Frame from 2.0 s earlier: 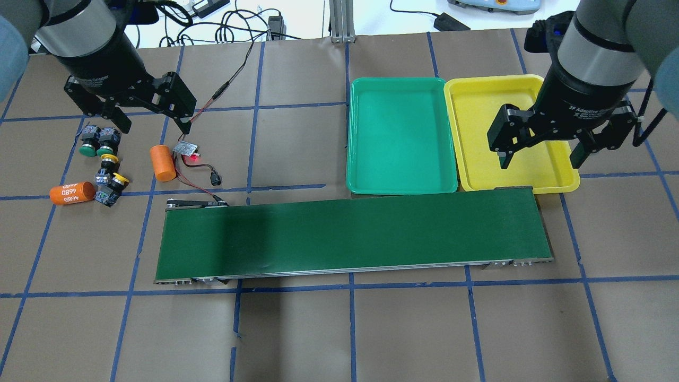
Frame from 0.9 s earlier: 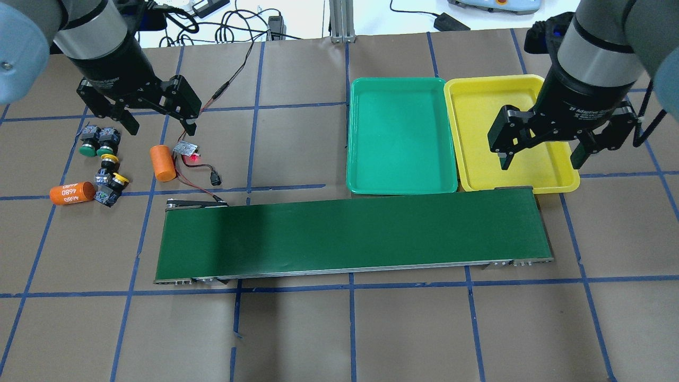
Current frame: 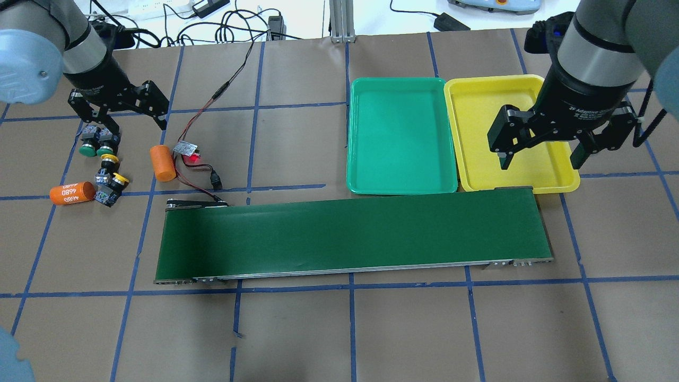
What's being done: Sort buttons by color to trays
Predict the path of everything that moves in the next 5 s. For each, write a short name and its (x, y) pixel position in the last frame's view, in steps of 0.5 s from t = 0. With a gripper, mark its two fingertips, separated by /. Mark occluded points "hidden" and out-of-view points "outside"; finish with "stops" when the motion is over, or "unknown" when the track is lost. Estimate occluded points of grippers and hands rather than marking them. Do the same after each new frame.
plain orange cylinder: (162, 163) (162, 163) (162, 163) (162, 163) (160, 161) (161, 180) (161, 200) (189, 224) (205, 239) (208, 240) (211, 239)
robot's left gripper: (120, 133)/(163, 128) (122, 145)/(161, 136) (142, 158)/(176, 149) (153, 166)/(177, 160) (154, 163)/(173, 158) (144, 166)/(164, 161) (153, 205)/(173, 192) (180, 236)/(196, 217) (196, 251)/(209, 231) (198, 252)/(210, 233) (169, 245)/(197, 211)
robot's right gripper: (505, 164)/(570, 164) (505, 165)/(571, 165) (504, 168)/(568, 168) (499, 178)/(562, 179) (498, 171)/(561, 172) stops

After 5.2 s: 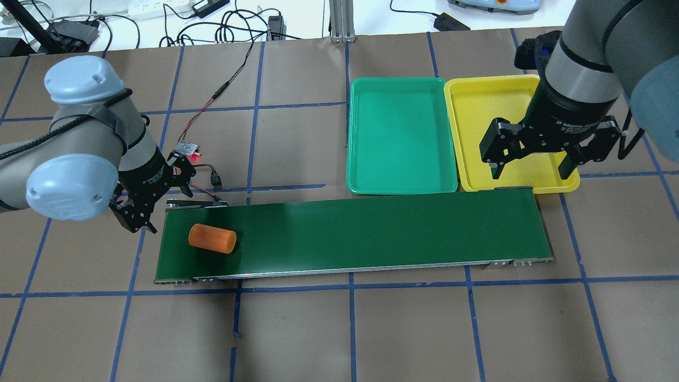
plain orange cylinder: (212, 239) (226, 228) (232, 232) (241, 232) (251, 230) (259, 230) (268, 230) (277, 229) (286, 229) (294, 228) (303, 229)
yellow push button: (111, 190) (111, 190) (111, 190) (111, 190) (112, 190) (112, 191) (124, 192) (149, 194) (175, 206) (203, 228) (219, 235)
robot's left gripper: (155, 231)/(187, 199) (88, 209)/(131, 188) (79, 197)/(118, 197) (94, 188)/(123, 203) (104, 187)/(128, 203) (112, 185)/(126, 194) (109, 185)/(121, 192) (144, 182)/(154, 192) (179, 202)/(194, 207) (201, 227)/(218, 225) (193, 227)/(223, 221)

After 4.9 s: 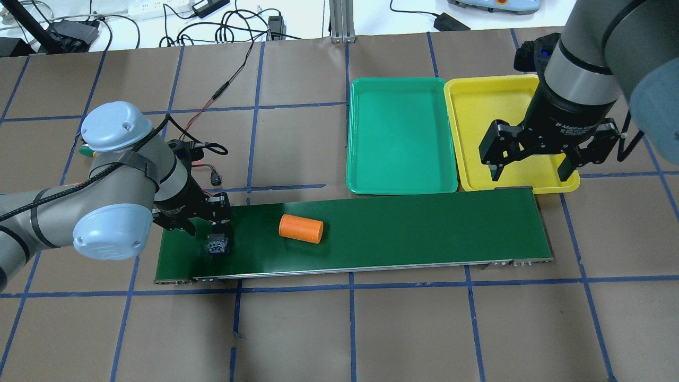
plain orange cylinder: (301, 229) (310, 229) (318, 228) (326, 228) (334, 227) (343, 227) (351, 226) (360, 226) (368, 226) (376, 225) (384, 225)
yellow push button: (217, 235) (227, 235) (236, 235) (245, 234) (253, 234) (261, 233) (269, 233) (277, 232) (285, 231) (293, 231) (302, 230)
green push button: (89, 140) hidden (89, 140) (89, 140) (89, 140) (89, 140) (89, 140) (85, 138) (78, 134) (101, 144) (164, 180)
robot's left gripper: (197, 231)/(223, 226) (151, 184)/(193, 173) (90, 125)/(129, 118) (71, 119)/(107, 115) (66, 127)/(100, 124) (62, 135)/(96, 132) (67, 142)/(101, 138) (71, 142)/(98, 139) (71, 135)/(87, 134) (94, 144)/(111, 142) (159, 180)/(178, 176)
robot's right gripper: (496, 176)/(558, 176) (496, 175)/(558, 176) (497, 172)/(559, 172) (499, 163)/(562, 164) (498, 161)/(561, 161) (500, 160)/(563, 161) (501, 155)/(564, 156) (498, 156)/(560, 157) (496, 159)/(558, 160) (492, 169)/(553, 170) (485, 173)/(544, 175)

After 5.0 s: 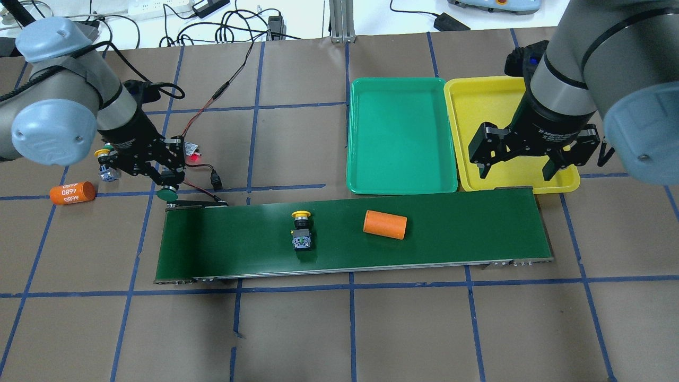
plain orange cylinder: (385, 225) (394, 224) (402, 224) (410, 223) (418, 223) (427, 222) (435, 222) (443, 221) (452, 221) (461, 221) (470, 221)
yellow push button: (302, 230) (310, 230) (317, 230) (325, 230) (333, 229) (342, 228) (350, 228) (358, 227) (367, 227) (376, 226) (384, 226)
green push button: (169, 183) (196, 221) (206, 229) (213, 232) (220, 234) (228, 233) (237, 233) (245, 233) (253, 233) (263, 231) (270, 231)
yellow push button: (105, 166) hidden hidden hidden (105, 166) (105, 166) (105, 166) (107, 165) (116, 163) (142, 161) (185, 212)
robot's left gripper: (163, 183)/(182, 179) (191, 220)/(211, 216) (194, 233)/(215, 228) (157, 189)/(199, 180) (113, 137)/(151, 131) (96, 147)/(130, 139) (98, 162)/(131, 155) (104, 169)/(130, 164) (114, 170)/(126, 168) (149, 169)/(162, 168) (187, 226)/(201, 223)
robot's right gripper: (484, 173)/(542, 175) (455, 173)/(509, 178) (403, 175)/(452, 180) (391, 175)/(438, 180) (392, 175)/(440, 180) (392, 176)/(440, 183) (391, 178)/(438, 184) (388, 185)/(435, 191) (381, 193)/(426, 198) (366, 206)/(410, 209) (369, 228)/(412, 231)

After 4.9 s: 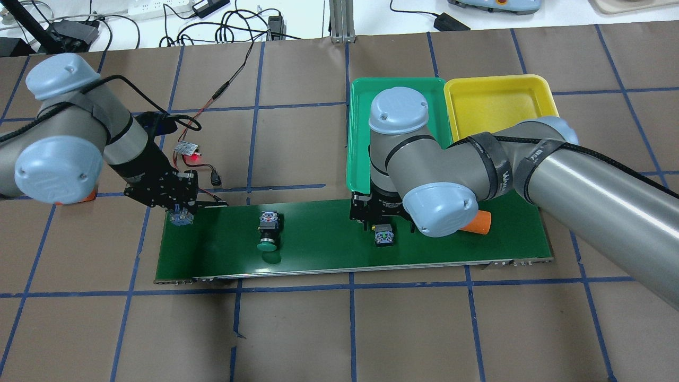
plain orange cylinder: (468, 221) (477, 220) (486, 219) (494, 218) (502, 218) (511, 217) (520, 216) (529, 216) (539, 215) (554, 216) (590, 242)
yellow push button: (382, 226) (391, 226) (394, 220) (421, 179) (466, 135) (493, 119) (507, 118) (510, 122) (506, 129) (501, 137) (501, 137)
green push button: (268, 231) (277, 231) (285, 230) (293, 230) (301, 229) (309, 229) (318, 229) (327, 228) (336, 228) (344, 227) (354, 226)
yellow push button: (179, 207) (207, 231) (220, 232) (232, 230) (240, 230) (249, 230) (257, 229) (265, 228) (274, 228) (283, 227) (292, 226)
green push button: hidden hidden hidden hidden (110, 140) (110, 140) (110, 140) (109, 138) (129, 154) (169, 187) (202, 224)
robot's left gripper: (181, 213)/(195, 211) (207, 242)/(221, 240) (212, 235)/(230, 233) (173, 196)/(214, 190) (95, 145)/(132, 145) (82, 125)/(114, 126) (99, 135)/(128, 134) (107, 144)/(120, 143) (114, 153)/(130, 152) (163, 189)/(180, 187) (197, 225)/(214, 224)
robot's right gripper: (369, 225)/(411, 228) (372, 232)/(411, 234) (385, 229)/(403, 230) (411, 184)/(430, 186) (454, 136)/(474, 139) (486, 125)/(505, 127) (499, 125)/(516, 125) (503, 128)/(520, 129) (499, 131)/(520, 132) (489, 124)/(527, 125) (491, 113)/(535, 116)

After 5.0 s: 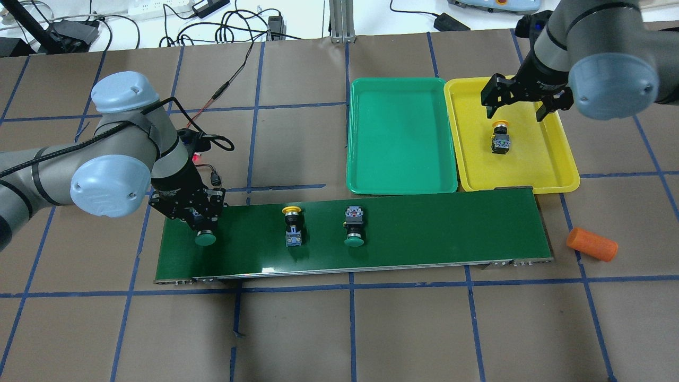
green push button: (354, 226) (364, 226) (372, 225) (382, 225) (391, 224) (399, 224) (408, 223) (416, 223) (421, 209) (425, 160) (426, 136)
yellow push button: (293, 226) (302, 226) (311, 226) (320, 225) (329, 224) (338, 224) (346, 224) (354, 223) (363, 222) (371, 221) (376, 221)
green push button: (205, 227) (213, 242) (222, 241) (232, 241) (241, 240) (249, 240) (257, 239) (266, 239) (275, 238) (283, 238) (287, 238)
orange cylinder with white print: hidden hidden (72, 193) (72, 193) (72, 193) (73, 191) (76, 186) (98, 182) (158, 198) (185, 222) (199, 233)
robot's left gripper: (198, 227)/(215, 226) (192, 227)/(219, 228) (120, 175)/(157, 181) (65, 165)/(83, 188) (62, 163)/(67, 194) (70, 176)/(73, 205) (70, 183)/(72, 199) (98, 176)/(98, 194) (160, 198)/(161, 218) (188, 220)/(190, 240) (193, 215)/(199, 244)
robot's right gripper: (491, 114)/(537, 117) (480, 141)/(533, 141) (459, 174)/(510, 173) (433, 176)/(481, 176) (409, 190)/(453, 191) (398, 197)/(440, 199) (397, 204)/(438, 205) (401, 210)/(436, 212) (412, 206)/(430, 207) (422, 147)/(441, 149) (415, 122)/(431, 123)

